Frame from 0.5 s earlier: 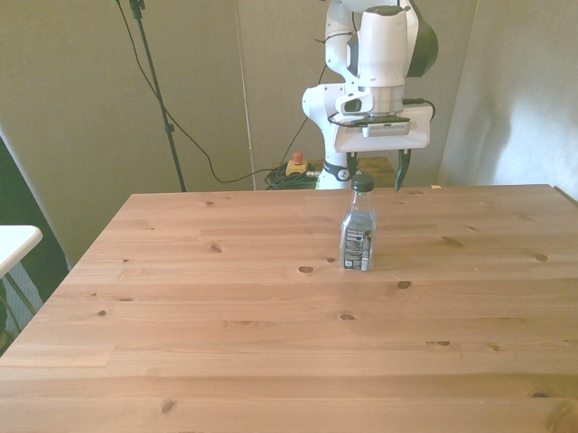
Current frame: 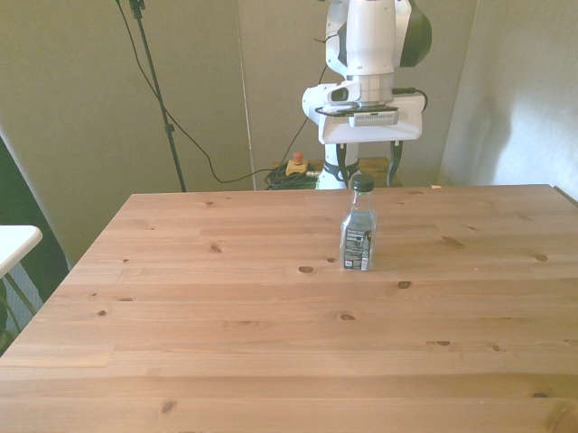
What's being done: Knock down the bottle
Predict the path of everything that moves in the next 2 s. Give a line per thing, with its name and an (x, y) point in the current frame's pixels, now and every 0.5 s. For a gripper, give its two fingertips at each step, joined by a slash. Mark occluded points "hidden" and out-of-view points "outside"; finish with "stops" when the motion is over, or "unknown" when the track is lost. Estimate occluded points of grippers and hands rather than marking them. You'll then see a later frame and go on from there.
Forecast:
clear plastic bottle with dark cap: (359, 228) (359, 228) (359, 228) (358, 231) (358, 250)
robot gripper: (347, 189)/(388, 188) (354, 179)/(380, 178) (364, 181)/(374, 181) (360, 189)/(364, 189) (352, 226)/(356, 226)

